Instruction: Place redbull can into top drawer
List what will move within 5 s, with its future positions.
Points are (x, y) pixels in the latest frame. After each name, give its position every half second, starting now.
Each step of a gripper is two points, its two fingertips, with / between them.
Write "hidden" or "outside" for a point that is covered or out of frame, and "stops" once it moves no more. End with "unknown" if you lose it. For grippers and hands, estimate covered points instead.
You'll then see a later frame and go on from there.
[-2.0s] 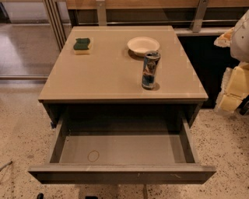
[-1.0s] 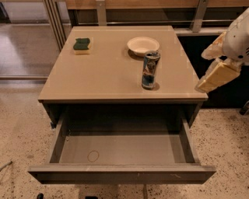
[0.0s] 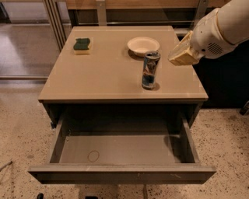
blue and silver Red Bull can: (150, 70) (150, 70) (150, 70) (150, 70) (150, 70) (150, 70) (150, 70) (149, 71) (149, 72) (151, 73) (152, 75)
robot gripper: (170, 60)/(169, 58) (169, 61)/(169, 58) (169, 64)/(168, 61) (164, 72)/(169, 54) (158, 79)/(171, 46) (152, 83)/(167, 42) (142, 81)/(156, 45) (142, 74)/(150, 54) (143, 73)/(149, 57) (144, 75)/(150, 58) (145, 76)/(151, 59)

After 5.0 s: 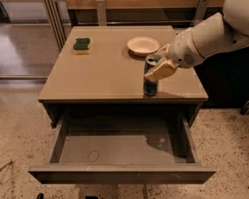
blue and silver Red Bull can: (152, 75) (153, 82) (154, 89) (150, 113) (148, 125) (147, 132) (147, 136) (147, 139) (147, 141) stops
robot gripper: (145, 76)/(151, 59) (146, 83)/(152, 65) (147, 90)/(153, 71) (143, 115)/(147, 97) (142, 128)/(145, 111) (141, 135)/(144, 118) (142, 139)/(144, 122) (142, 142)/(144, 125) (142, 144)/(144, 127) (142, 145)/(143, 129) (142, 148)/(143, 127)

